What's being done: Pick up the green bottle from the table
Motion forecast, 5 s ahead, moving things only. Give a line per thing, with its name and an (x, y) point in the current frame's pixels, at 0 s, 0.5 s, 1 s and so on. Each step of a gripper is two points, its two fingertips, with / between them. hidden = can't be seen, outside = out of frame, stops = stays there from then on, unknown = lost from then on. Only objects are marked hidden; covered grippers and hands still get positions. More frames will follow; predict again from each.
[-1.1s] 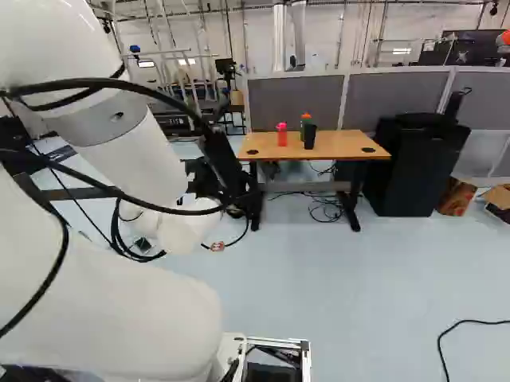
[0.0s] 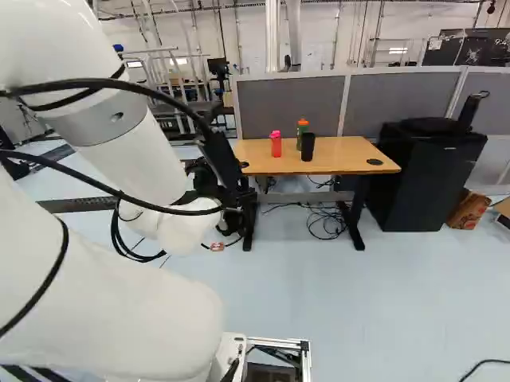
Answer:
green bottle with orange cap: (303, 135) (292, 142) (273, 149) (266, 159) (264, 163) stops
black robot gripper: (255, 193)/(183, 199) (255, 193)/(183, 199) (255, 193)/(183, 199) (255, 193)/(183, 199) (256, 189)/(183, 195) (257, 180)/(186, 186) (264, 168)/(194, 172) (270, 160)/(204, 162) (276, 152)/(214, 153) (281, 147)/(224, 147) (286, 145)/(234, 144)

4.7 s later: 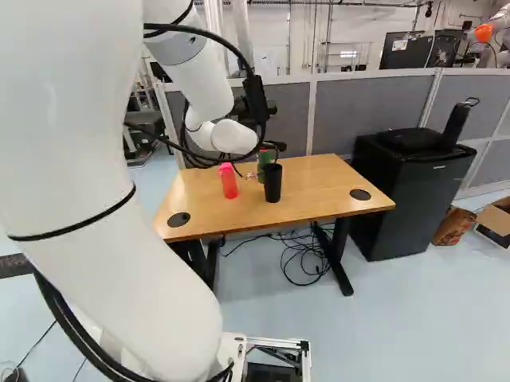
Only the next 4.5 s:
green bottle with orange cap: (264, 163) (264, 163) (264, 163) (264, 163) (264, 163) (263, 160) (262, 157) (258, 152) (253, 146) (245, 141)
black robot gripper: (284, 146)/(228, 146) (288, 145)/(237, 143) (283, 148)/(243, 146) (279, 151)/(249, 149) (275, 153)/(253, 151) (273, 151)/(254, 149) (270, 149)/(254, 147) (267, 144)/(251, 142) (261, 138)/(245, 137) (254, 132)/(237, 131)

